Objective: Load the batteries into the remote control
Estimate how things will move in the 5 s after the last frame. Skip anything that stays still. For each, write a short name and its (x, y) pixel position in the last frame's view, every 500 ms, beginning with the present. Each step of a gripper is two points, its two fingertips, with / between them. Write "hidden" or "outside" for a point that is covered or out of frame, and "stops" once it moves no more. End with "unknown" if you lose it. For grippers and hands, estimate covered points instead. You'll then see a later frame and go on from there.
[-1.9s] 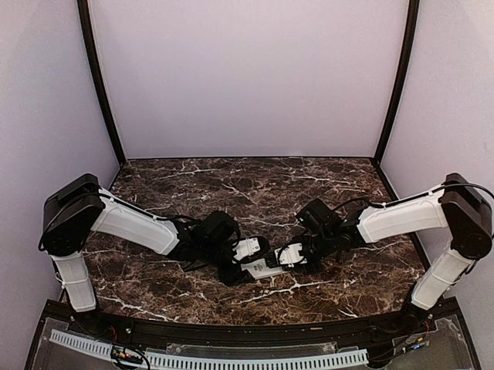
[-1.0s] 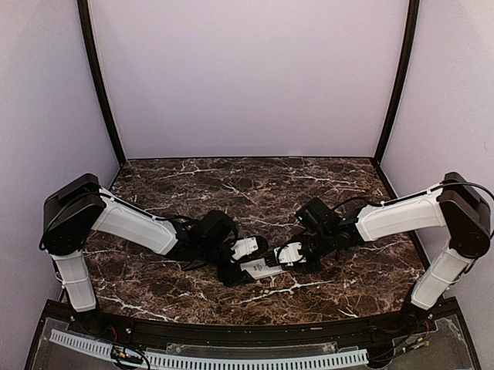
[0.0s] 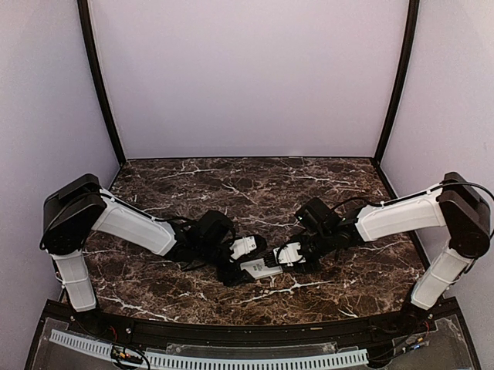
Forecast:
robot's right gripper: (285, 270)/(282, 263) (281, 264)/(279, 256) (297, 191)/(301, 185) (290, 243)/(294, 242) (286, 267)/(294, 267) (285, 267)/(286, 267) (287, 272)/(287, 272) stops

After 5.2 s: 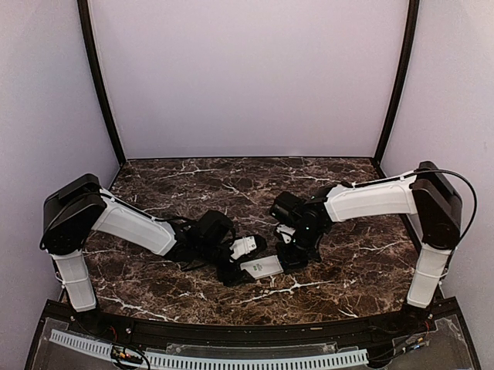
robot's right gripper: (286, 271)/(286, 271) (286, 269)/(286, 269) (286, 266)/(286, 266) (285, 265)/(285, 265) (285, 264)/(285, 264) (287, 260)/(287, 260) (283, 255)/(283, 255) (287, 265)/(287, 265) stops

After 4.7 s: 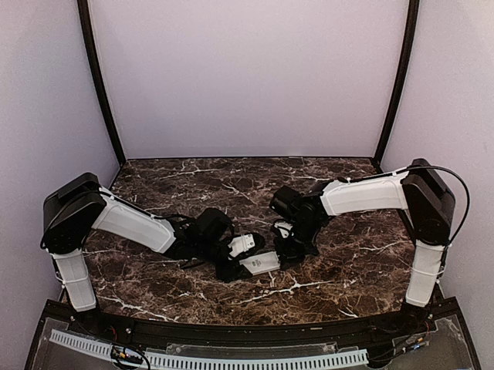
robot's right gripper: (283, 267)/(283, 267) (283, 257)/(287, 257) (281, 256)/(285, 256) (280, 259)/(283, 259) (282, 258)/(282, 258) (286, 255)/(286, 255) (285, 262)/(286, 262) (282, 260)/(283, 260) (282, 260)/(282, 260) (280, 260)/(283, 259) (278, 258)/(284, 258)

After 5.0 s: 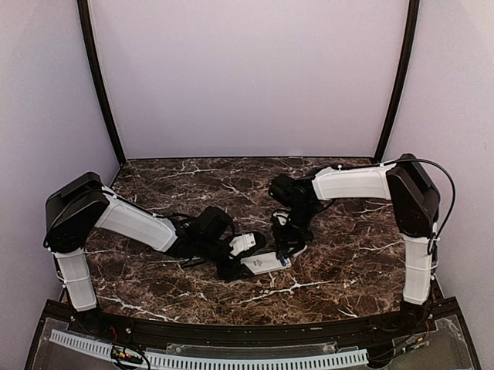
robot's right gripper: (278, 258)/(284, 257) (280, 258)/(285, 257) (286, 272)/(289, 272) (286, 273)/(286, 273) (285, 271)/(285, 271) (284, 270)/(284, 270) (282, 272)/(282, 272) (280, 275)/(280, 275) (283, 248)/(284, 247) (286, 257)/(286, 257) (284, 266)/(284, 266)

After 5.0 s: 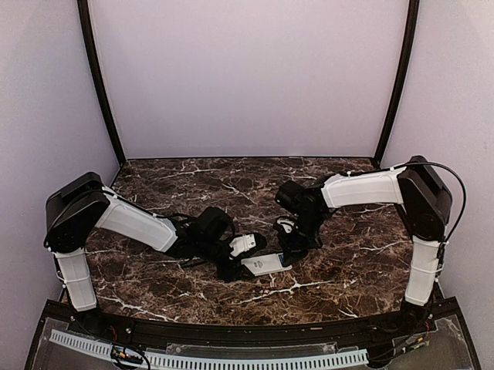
copper and black battery: hidden hidden (155, 242) (155, 242) (155, 240) (155, 239) hidden hidden hidden hidden (292, 297)
robot's left gripper: (250, 261)/(253, 278) (249, 256)/(254, 274) (212, 191)/(233, 208) (141, 225)/(159, 234) (147, 239)/(158, 245) (152, 243)/(154, 244) (218, 201)/(219, 203) (275, 254)/(274, 257) (289, 296)/(287, 298) (292, 285)/(285, 298) (263, 235)/(264, 274)
robot's right gripper: (284, 266)/(284, 266) (285, 241)/(285, 240) (288, 223)/(292, 222) (282, 222)/(292, 219) (279, 224)/(289, 221) (280, 225)/(290, 222) (285, 198)/(295, 196) (298, 214)/(309, 214) (312, 247)/(322, 246) (304, 256)/(314, 254) (301, 267)/(311, 264)

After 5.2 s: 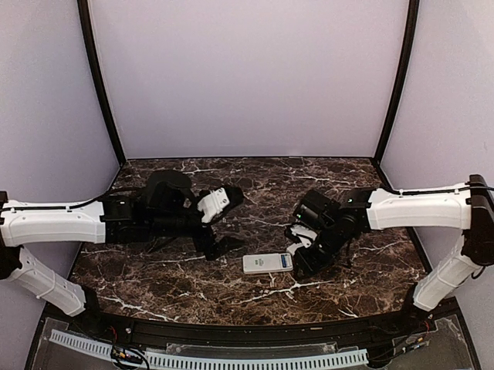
copper and black battery: (292, 297) (292, 297) (290, 296) (292, 295) (287, 254) (288, 254) (288, 256) stops
robot's left gripper: (229, 210)/(244, 244) (206, 209)/(231, 228) (205, 213)/(229, 233) (211, 219)/(232, 242) (239, 251)/(248, 279) (246, 256)/(252, 280) (250, 258)/(255, 276) stops
robot's right gripper: (295, 278)/(305, 274) (285, 293)/(293, 287) (285, 295)/(287, 293) (288, 290)/(289, 290) (283, 244)/(284, 244) (283, 240)/(284, 239) (287, 248)/(288, 248) (287, 250)/(288, 250) (287, 255)/(291, 254) (285, 241)/(288, 240) (288, 248)/(291, 247)

